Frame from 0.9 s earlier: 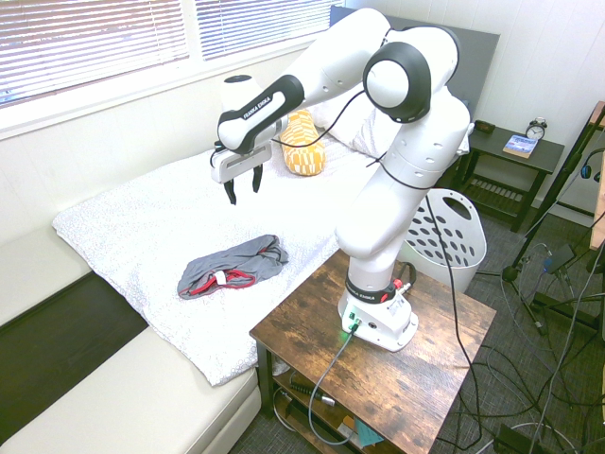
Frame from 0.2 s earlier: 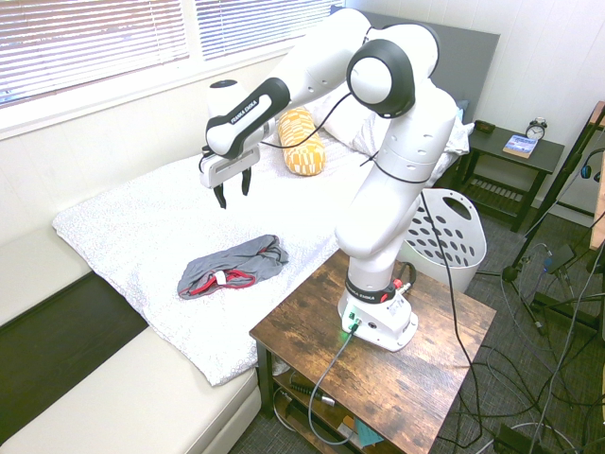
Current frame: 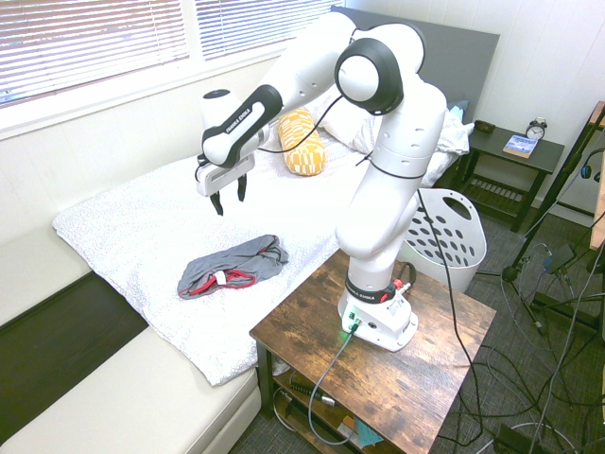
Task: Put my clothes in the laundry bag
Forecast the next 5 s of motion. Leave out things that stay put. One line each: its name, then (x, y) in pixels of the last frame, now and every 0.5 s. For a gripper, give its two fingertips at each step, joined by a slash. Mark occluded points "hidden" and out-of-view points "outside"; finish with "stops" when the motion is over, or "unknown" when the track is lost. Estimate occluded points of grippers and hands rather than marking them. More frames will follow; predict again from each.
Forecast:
grey garment with red trim: (235, 267) (235, 267) (235, 267) (235, 267) (236, 267) (238, 266) (240, 264) (242, 263) (241, 262) (248, 209) (299, 181)
robot gripper: (221, 215)/(241, 201) (215, 242)/(232, 227) (209, 269)/(224, 253) (206, 282)/(219, 264) (210, 282)/(222, 264) (218, 279)/(229, 264) (226, 275)/(234, 264) (229, 268)/(234, 263) (226, 255)/(231, 251) (243, 174)/(248, 170) (297, 137)/(302, 135)

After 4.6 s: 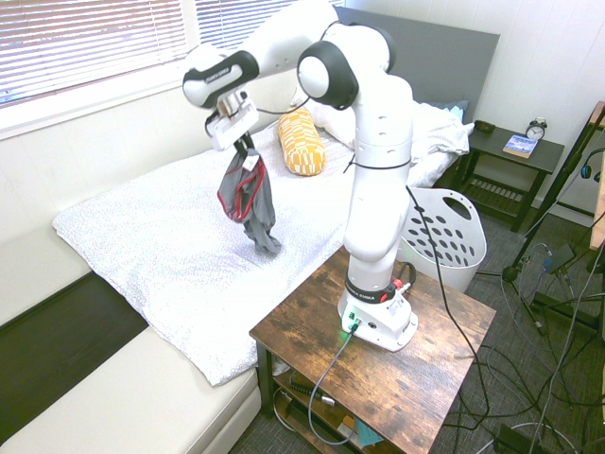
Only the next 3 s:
grey garment with red trim: (250, 197) (311, 177) (373, 157) hidden hidden hidden hidden
robot gripper: (247, 155)/(251, 152) (309, 133)/(314, 131) (372, 111)/(377, 109) (397, 119)/(406, 118) (397, 147)/(413, 147) (397, 175)/(420, 176) (325, 168)/(346, 162)

